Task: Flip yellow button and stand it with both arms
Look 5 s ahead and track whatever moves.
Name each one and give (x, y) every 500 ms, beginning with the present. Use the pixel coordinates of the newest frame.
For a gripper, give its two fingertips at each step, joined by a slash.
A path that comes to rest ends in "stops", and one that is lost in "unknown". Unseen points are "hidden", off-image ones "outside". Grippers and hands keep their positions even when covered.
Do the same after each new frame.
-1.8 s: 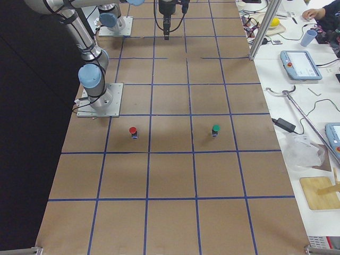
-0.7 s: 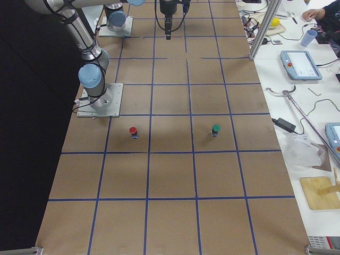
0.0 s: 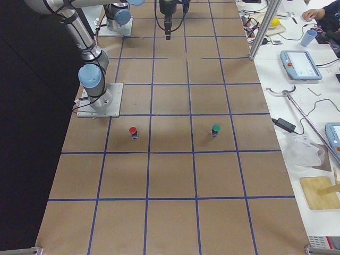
yellow push button: hidden hidden hidden hidden hidden (181, 18) hidden hidden hidden (183, 2) hidden
robot's left gripper: outside/(176, 4) (175, 6)/(174, 11) (174, 8)/(174, 11) (176, 8)/(176, 9) (178, 13)/(178, 12) (180, 16)/(180, 12) (181, 16)/(182, 10) (181, 10)/(182, 3) (180, 5)/outside stops
robot's right gripper: (170, 29)/(168, 40) (169, 29)/(168, 40) (168, 30)/(167, 41) (169, 30)/(167, 41) (170, 29)/(169, 40) (170, 29)/(169, 40) (174, 26)/(170, 38) (181, 15)/(172, 29) (185, 5)/(175, 19) outside/(174, 10) outside/(175, 6)

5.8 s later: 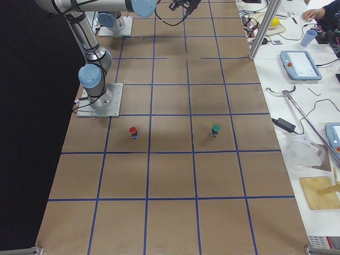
yellow push button: hidden hidden hidden hidden hidden hidden hidden hidden (180, 69) (179, 91) (178, 114)
robot's left gripper: (180, 5)/outside (180, 5)/outside (180, 5)/outside (180, 5)/outside (178, 5)/outside (178, 7)/outside (177, 7)/outside (176, 9)/outside (172, 7)/(174, 7) outside/(175, 3) outside/(178, 1)
robot's right gripper: outside/(178, 6) outside/(178, 5) outside/(179, 5) outside/(179, 5) outside/(180, 5) outside/(181, 5) (189, 6)/(183, 11) (190, 30)/(185, 36) (183, 65)/(179, 70) (180, 94)/(176, 98) (180, 111)/(175, 115)

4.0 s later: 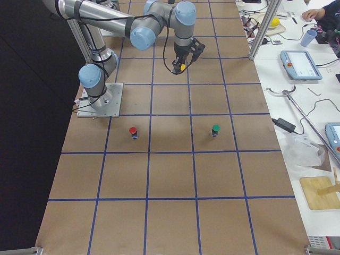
yellow push button: (180, 69) (179, 91) (178, 114) (177, 123) (176, 125) (175, 127) stops
robot's left gripper: (172, 7)/(174, 7) outside/(175, 3) outside/(178, 1) stops
robot's right gripper: (183, 65)/(179, 70) (180, 94)/(176, 98) (180, 111)/(175, 115) (180, 121)/(175, 124) (178, 125)/(173, 128) (177, 125)/(171, 128) (177, 117)/(165, 123) (174, 91)/(163, 99) (169, 51)/(163, 61) (163, 38)/(161, 48) (163, 39)/(161, 49)

